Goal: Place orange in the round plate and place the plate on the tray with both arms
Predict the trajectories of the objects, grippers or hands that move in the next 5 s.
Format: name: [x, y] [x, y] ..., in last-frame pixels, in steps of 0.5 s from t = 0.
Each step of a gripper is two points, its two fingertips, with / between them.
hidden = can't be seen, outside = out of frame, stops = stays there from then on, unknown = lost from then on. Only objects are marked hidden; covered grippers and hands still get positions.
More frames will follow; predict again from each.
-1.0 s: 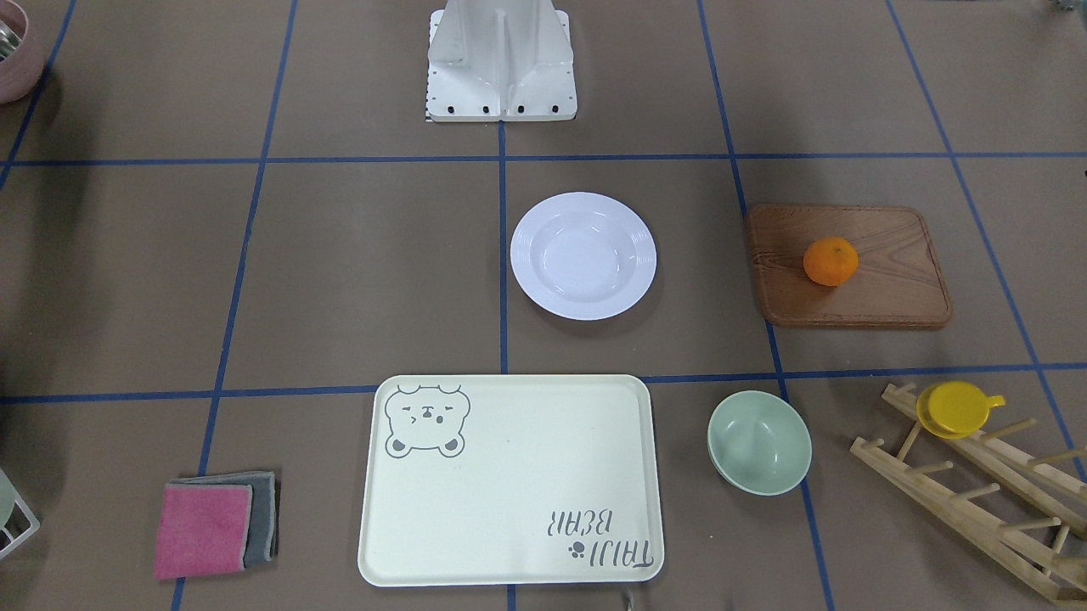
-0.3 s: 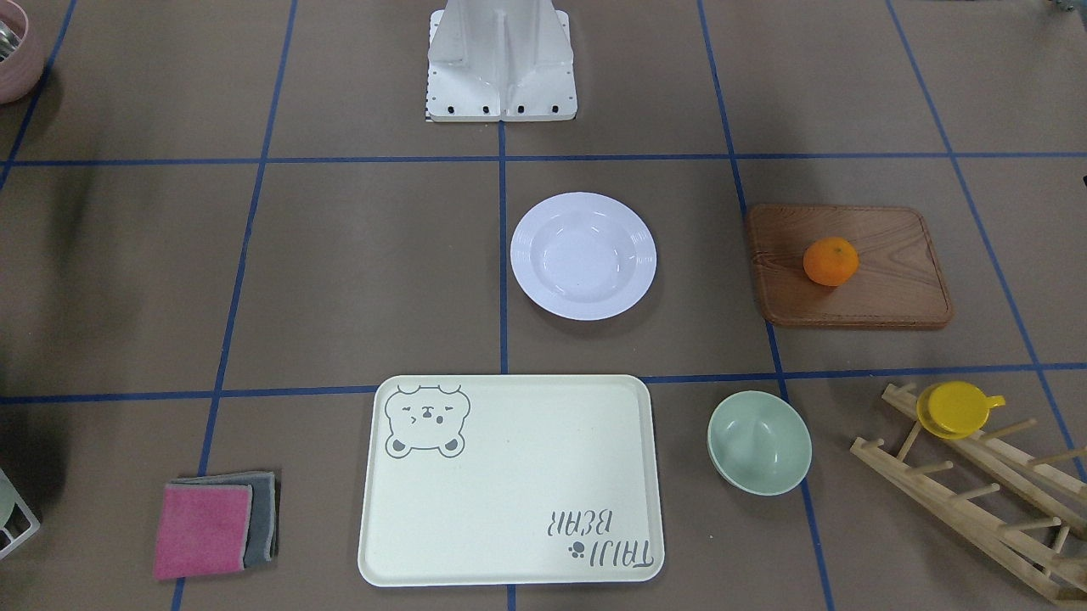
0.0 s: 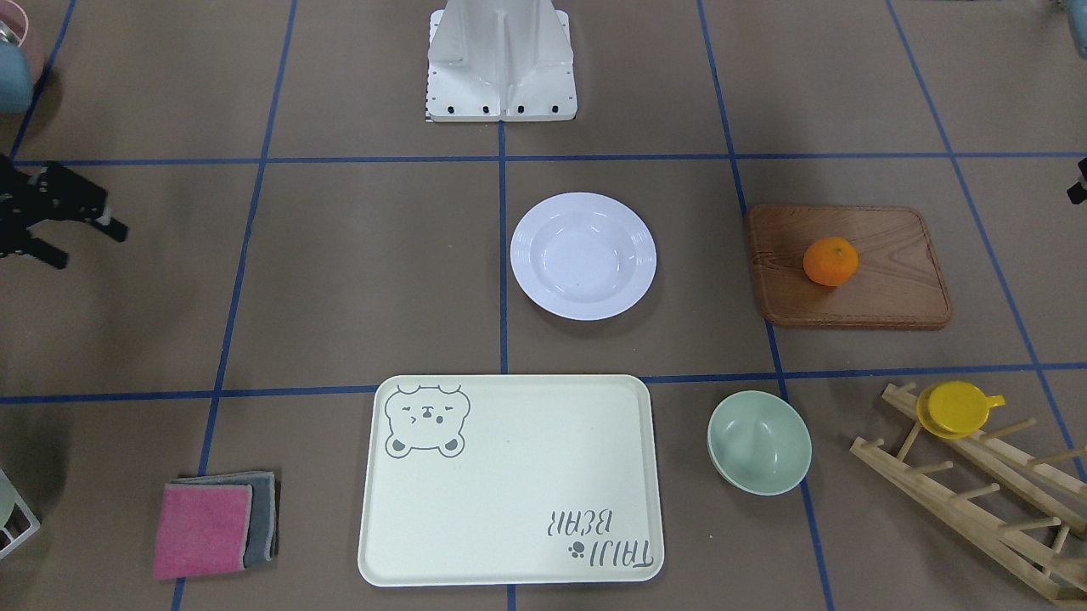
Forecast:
orange: [831, 261] [831, 261] [831, 261] [831, 261] [831, 261] [809, 261] [750, 260] [691, 258] [617, 251] [578, 260] [591, 253]
robot's left gripper: outside/[1075, 198] [1042, 228]/[982, 227] [940, 243]/[883, 244] [879, 252]/[824, 255] [866, 263]/[815, 267] [849, 266]/[805, 269] [810, 271]/[769, 273] [721, 263]/[679, 269] [638, 250]/[596, 256] [627, 249]/[575, 257] [649, 250]/[594, 254]
robot's right gripper: [124, 238]/[67, 264] [325, 204]/[285, 225] [430, 181]/[397, 201] [475, 161]/[443, 184] [482, 158]/[451, 181] [490, 161]/[458, 184] [508, 182]/[476, 202] [514, 215]/[480, 233] [520, 231]/[484, 247] [525, 231]/[490, 248] [536, 236]/[502, 253]

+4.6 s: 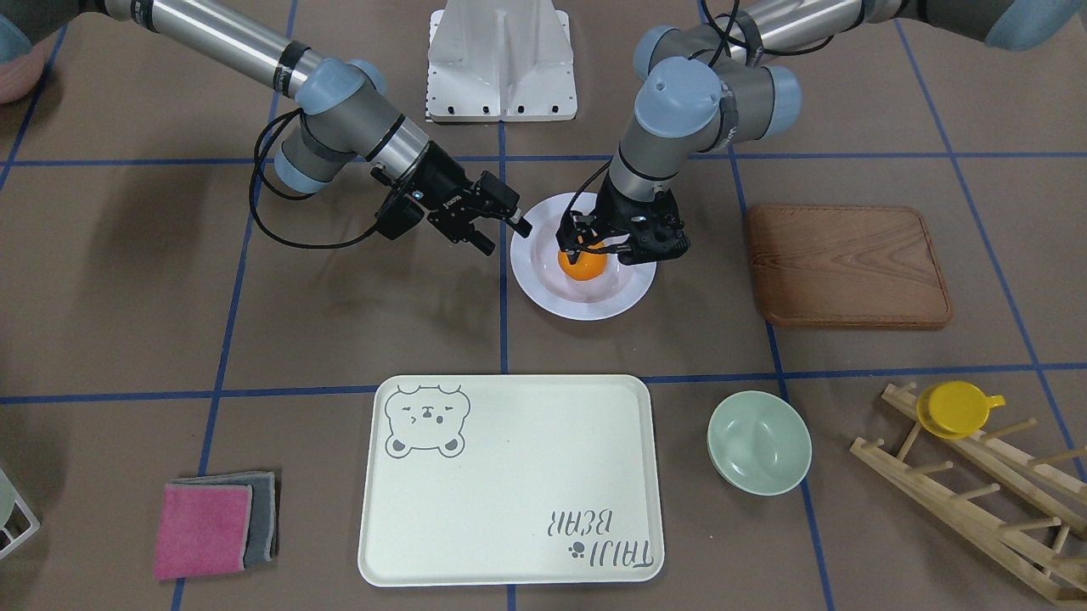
orange: [583, 258] [595, 252] [607, 245] [619, 245] [623, 296] [620, 354] [548, 455] [535, 466] [524, 468] stops
white round plate: [583, 255] [591, 254] [599, 253] [606, 258] [602, 305] [592, 356] [529, 435] [518, 447] stops
robot's left gripper: [629, 251]/[576, 258] [664, 249]/[608, 252] [695, 252]/[639, 254] [741, 258]/[684, 258] [780, 263]/[721, 260] [839, 275]/[777, 268] [851, 279]/[789, 272] [854, 280]/[792, 273] [858, 280]/[795, 273] [880, 282]/[817, 273] [1024, 272]/[954, 258]
robot's right gripper: [526, 232]/[492, 249] [541, 236]/[506, 253] [553, 235]/[522, 250] [556, 236]/[553, 238] [567, 241]/[565, 241] [534, 318]/[533, 318] [484, 385]/[483, 384] [483, 397]/[479, 395] [500, 372]/[456, 364] [437, 306]/[372, 312] [233, 341]/[148, 353]

